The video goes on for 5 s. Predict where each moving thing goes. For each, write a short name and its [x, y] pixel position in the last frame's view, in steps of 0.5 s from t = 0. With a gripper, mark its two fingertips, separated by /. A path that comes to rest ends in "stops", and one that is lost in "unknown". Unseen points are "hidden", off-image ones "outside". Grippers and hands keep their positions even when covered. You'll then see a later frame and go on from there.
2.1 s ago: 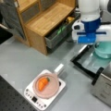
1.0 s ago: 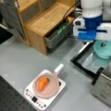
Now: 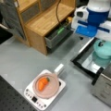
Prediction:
gripper: [83, 39]/[99, 45] [80, 39]/[96, 44] [80, 39]/[96, 44] [80, 39]/[96, 44] [80, 39]/[96, 44] [80, 39]/[96, 44] [80, 39]/[96, 44] [81, 38]/[96, 44] [78, 38]/[93, 45] [75, 39]/[90, 46] [71, 46]/[86, 53]

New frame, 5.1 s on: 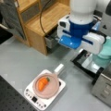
gripper: [70, 48]/[85, 55] [64, 50]/[79, 58] [52, 51]/[65, 59] [44, 60]/[57, 69] [41, 69]/[54, 78] [40, 74]/[53, 83] [40, 76]/[53, 84] [39, 75]/[51, 84] [39, 75]/[51, 84] [40, 77]/[51, 86] [40, 77]/[51, 86]

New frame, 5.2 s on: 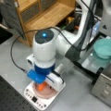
orange toy carrot: [43, 84] [43, 84] [43, 84] [44, 84] [44, 85] [44, 84] [46, 81] [48, 76] [52, 73] [54, 71] [54, 71]
gripper: [40, 78]/[51, 87] [40, 79]/[51, 89] [40, 79]/[51, 89] [43, 82]/[49, 87] [43, 82]/[48, 86] [43, 81]/[47, 85] [44, 77]/[49, 81] [47, 72]/[52, 76] [51, 68]/[56, 73] [55, 66]/[59, 72] [55, 66]/[59, 72]

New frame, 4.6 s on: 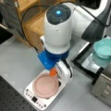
orange toy carrot: [54, 71] [54, 71] [58, 67] [61, 64] [64, 60] [68, 57] [76, 52] [85, 47] [95, 44] [102, 41] hidden
gripper: [55, 66]/[59, 72] [55, 66]/[59, 72] [58, 63]/[58, 70] [62, 60]/[59, 66] [65, 56]/[60, 61] [69, 53]/[64, 58] [76, 48]/[71, 52] [85, 43]/[80, 47] [94, 39]/[90, 43] [100, 36]/[96, 40] [109, 36]/[106, 40]

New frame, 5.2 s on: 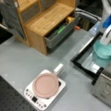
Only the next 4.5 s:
orange toy carrot: hidden hidden [106, 47] [104, 48] [103, 49] stops
gripper: outside/[108, 40] [109, 34]/[108, 38] [109, 33]/[108, 37] outside/[107, 39] outside/[107, 40] [109, 30]/[108, 41] [104, 28]/[108, 38] [94, 27]/[101, 37] [80, 29]/[92, 39] [76, 29]/[90, 37]

